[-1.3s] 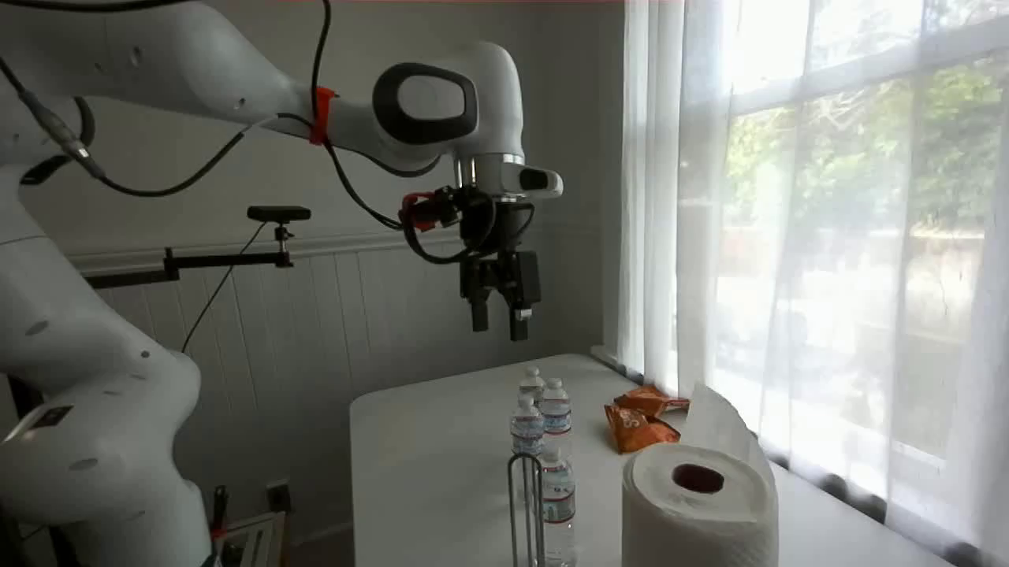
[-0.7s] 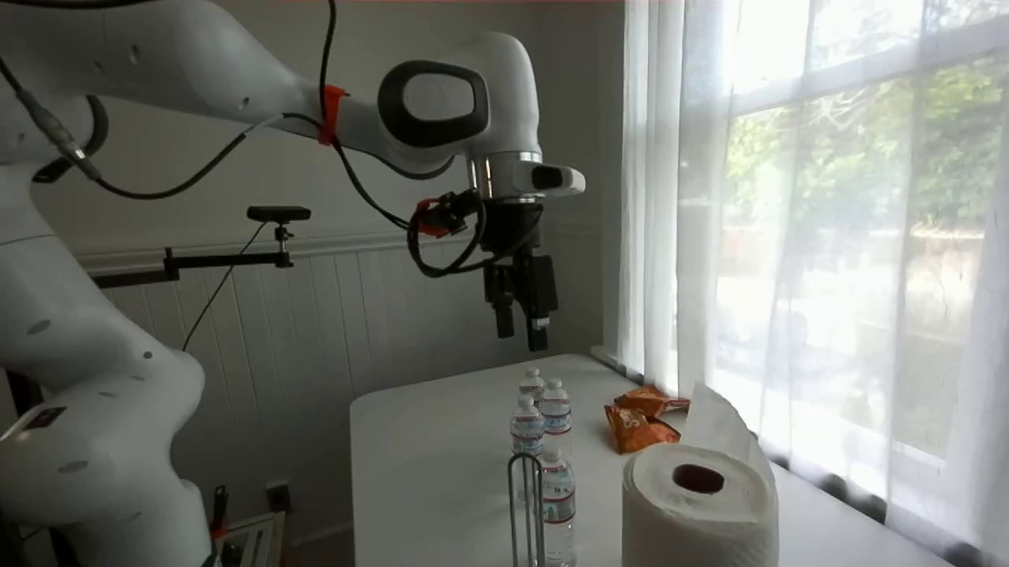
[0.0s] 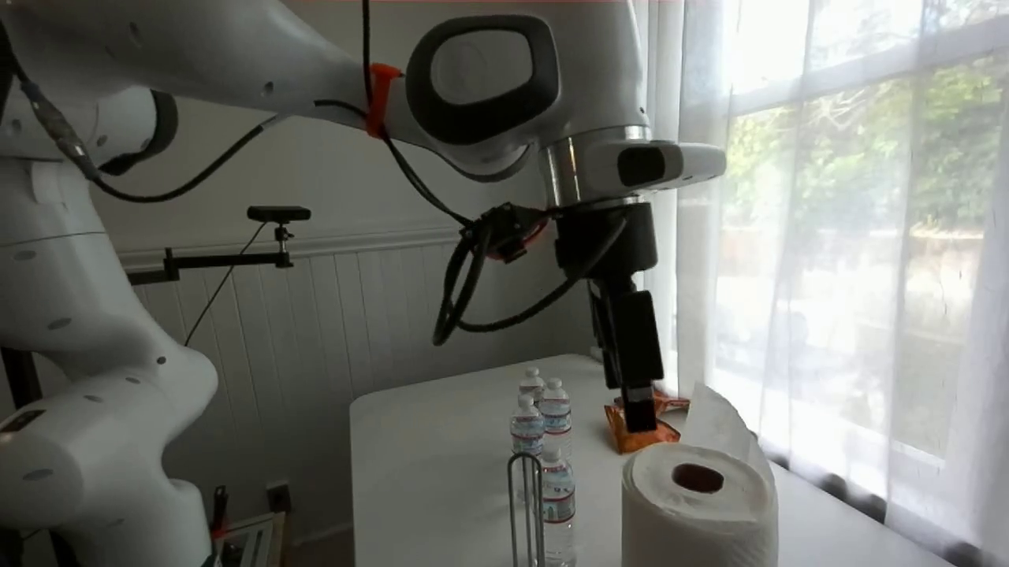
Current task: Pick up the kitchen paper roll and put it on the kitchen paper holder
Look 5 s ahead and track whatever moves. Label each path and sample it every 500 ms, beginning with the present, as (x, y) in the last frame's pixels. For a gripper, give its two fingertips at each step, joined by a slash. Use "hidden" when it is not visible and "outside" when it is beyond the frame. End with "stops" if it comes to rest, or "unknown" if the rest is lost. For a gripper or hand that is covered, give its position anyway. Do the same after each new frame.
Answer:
white kitchen paper roll: (700, 523) (700, 523) (700, 523) (700, 523) (700, 523) (700, 523) (701, 520) (705, 488) (695, 424) (657, 350) (622, 319)
gripper: (643, 430)/(622, 391) (674, 491)/(657, 437) (688, 521)/(675, 461) (694, 533)/(684, 469) (700, 547)/(692, 480) (699, 557)/(693, 495) (695, 540)/(694, 514) (710, 461)/(709, 452) (654, 300)/(654, 295) (606, 189)/(608, 187) (557, 158)/(559, 158)

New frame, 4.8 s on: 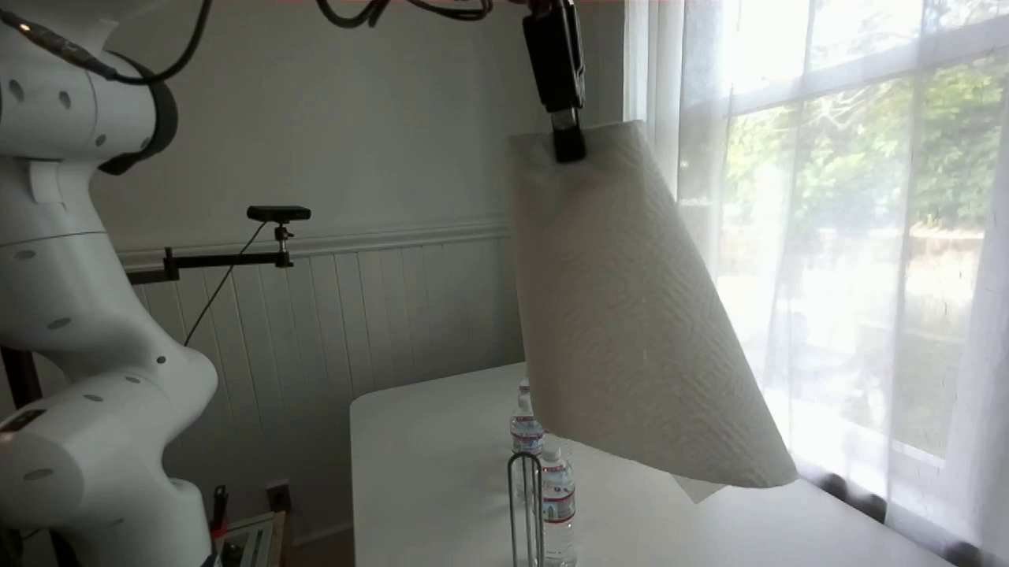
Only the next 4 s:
white kitchen paper roll: (629, 315) (611, 325) (596, 335) (590, 349) (581, 371) (571, 398) (563, 423) (557, 460) (541, 512)
gripper: (574, 160)/(576, 159) (552, 163)/(554, 163) (553, 167)/(554, 168) (551, 188)/(551, 188) (542, 217)/(542, 216) (535, 250)/(535, 248) (534, 283)/(534, 280) (536, 306)/(535, 297) (539, 284)/(537, 268)

